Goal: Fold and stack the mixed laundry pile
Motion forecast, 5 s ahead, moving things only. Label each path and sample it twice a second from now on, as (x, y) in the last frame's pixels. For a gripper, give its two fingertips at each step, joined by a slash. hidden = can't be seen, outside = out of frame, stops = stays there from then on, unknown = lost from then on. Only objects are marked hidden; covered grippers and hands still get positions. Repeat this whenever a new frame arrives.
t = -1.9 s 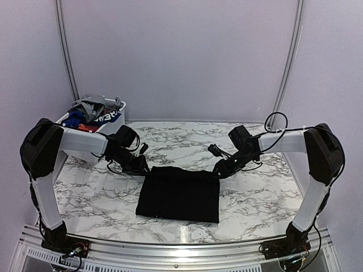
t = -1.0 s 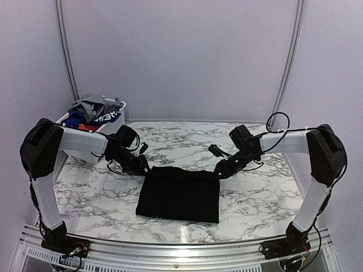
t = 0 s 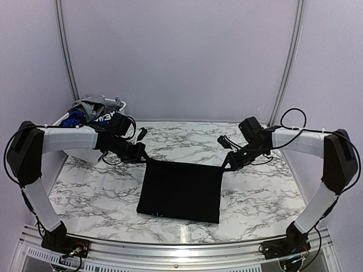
black t-shirt: (181, 190) (184, 188) (187, 186) (187, 186) (190, 185) (191, 183) stops
robot's left gripper: (149, 161)/(149, 161) (153, 168)/(153, 168) (143, 163)/(159, 161) (146, 149)/(161, 146) (168, 202)/(181, 201) (156, 179)/(171, 179) (202, 176)/(210, 187) (222, 199)/(224, 210) (222, 203)/(222, 203) (227, 199)/(227, 199) (226, 198)/(226, 198)
robot's right gripper: (222, 170)/(222, 170) (220, 175)/(220, 175) (219, 157)/(227, 156) (198, 160)/(207, 160) (194, 201)/(200, 205) (209, 181)/(215, 186) (233, 178)/(239, 186) (237, 181)/(243, 190) (236, 190)/(244, 204) (225, 185)/(232, 199) (218, 180)/(222, 192)

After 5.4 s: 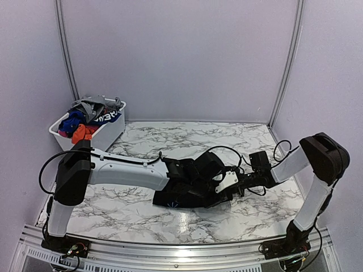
black t-shirt: (193, 185) (219, 177) (247, 166) (277, 149) (245, 155) (205, 165) (198, 170) (206, 175) (218, 180) (219, 172) (234, 155)
robot's left gripper: (224, 195)/(226, 199) (199, 166)/(213, 185) (178, 168)/(194, 185) (159, 168)/(176, 183) (145, 167)/(163, 180) (134, 170)/(153, 182) (154, 165)/(173, 173) (157, 166)/(177, 170) (142, 157)/(163, 160) (138, 158)/(159, 162) (135, 155)/(156, 160)
robot's right gripper: (217, 186)/(218, 187) (231, 175)/(231, 176) (265, 159)/(266, 159) (289, 129)/(289, 128) (211, 165)/(212, 165) (168, 172)/(176, 172) (198, 140)/(203, 142) (211, 177)/(218, 178) (207, 171)/(226, 170) (209, 189)/(229, 187) (233, 161)/(250, 161)

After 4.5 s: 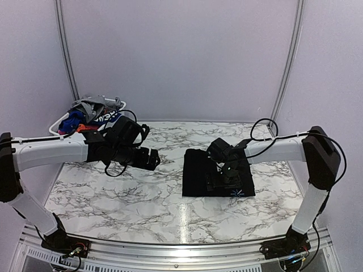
black t-shirt: (218, 173) (233, 156) (247, 139) (247, 139) (247, 139) (247, 139) (247, 139) (247, 139) (247, 139) hidden (247, 139)
gray button-up shirt: (95, 107) (95, 107) (95, 107) (95, 107) (95, 107) (95, 106) (92, 96) (87, 75) (145, 81) (216, 126) (184, 161)
robot's left gripper: (138, 158)/(159, 162) (135, 155)/(156, 160) (134, 156)/(156, 161) (106, 107)/(127, 101) (63, 100)/(82, 89) (84, 104)/(91, 101) (83, 72)/(83, 72) (73, 14)/(73, 14) (161, 2)/(161, 2) (191, 32)/(191, 32) (146, 89)/(146, 89)
robot's right gripper: (209, 189)/(229, 187) (233, 161)/(250, 161) (244, 150)/(258, 149) (247, 138)/(262, 136) (239, 129)/(255, 127) (238, 135)/(254, 133) (238, 132)/(254, 131) (236, 130)/(252, 131) (233, 120)/(247, 124) (234, 122)/(248, 126) (235, 125)/(248, 129)

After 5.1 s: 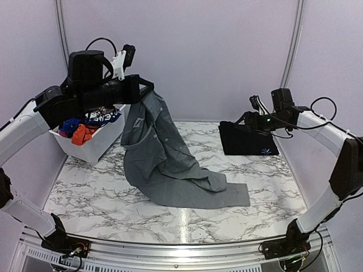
gray button-up shirt: (171, 167) (121, 122) (66, 111) (174, 189) (174, 189) (174, 189) (172, 189) (172, 189) (178, 188) (182, 188) (185, 189)
robot's left gripper: (152, 84)/(152, 84) (61, 18)/(61, 18) (105, 4)/(105, 4) (211, 116)/(235, 124) (126, 144)/(148, 146) (99, 185)/(121, 185) (105, 195)/(118, 195) (112, 185)/(112, 185) (111, 111)/(111, 111) (152, 74)/(152, 74) (182, 75)/(182, 75)
robot's right gripper: (235, 125)/(248, 129) (234, 122)/(247, 126) (234, 122)/(246, 126) (248, 125)/(261, 130) (213, 163)/(225, 161) (192, 209)/(204, 204) (180, 216)/(193, 208) (197, 221)/(208, 213) (213, 231)/(223, 222) (202, 176)/(214, 170) (192, 119)/(210, 111)

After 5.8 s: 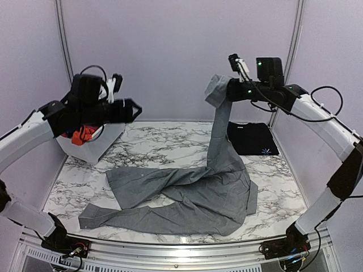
gray button-up shirt: (190, 190) (190, 190) (190, 190) (194, 189) (191, 191) (185, 194) (184, 194) (198, 190) (199, 190) (192, 191) (185, 192)
robot's left gripper: (126, 112)/(142, 110) (114, 196)/(130, 201) (127, 195)/(142, 203) (134, 178)/(134, 178) (128, 136)/(140, 139) (116, 161)/(127, 162) (116, 192)/(123, 191) (107, 193)/(116, 190) (150, 168)/(154, 168) (121, 199)/(124, 199) (120, 177)/(126, 176)
robot's right gripper: (219, 88)/(219, 88) (223, 93)/(223, 93) (224, 92)/(224, 92) (237, 89)/(237, 89) (238, 92)/(238, 92) (212, 157)/(212, 157) (213, 196)/(213, 196) (230, 185)/(230, 185) (221, 187)/(221, 187) (230, 184)/(230, 184) (217, 190)/(217, 190)

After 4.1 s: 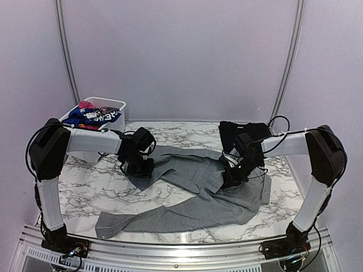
gray button-up shirt: (199, 190) (190, 191) (183, 193) (178, 194) (175, 194) (176, 192) stops
robot's left gripper: (147, 177)/(151, 177) (116, 206)/(118, 206) (125, 174)/(132, 173) (116, 200)/(122, 198) (114, 186)/(124, 183) (114, 171)/(124, 166) (118, 171)/(126, 167) (122, 164)/(125, 163) (118, 169)/(123, 167) (121, 167)/(124, 166) (123, 163)/(123, 163)
robot's right gripper: (222, 187)/(222, 187) (229, 185)/(229, 185) (216, 191)/(216, 191) (213, 191)/(214, 191) (208, 171)/(208, 171) (221, 131)/(221, 131) (222, 125)/(222, 126) stops

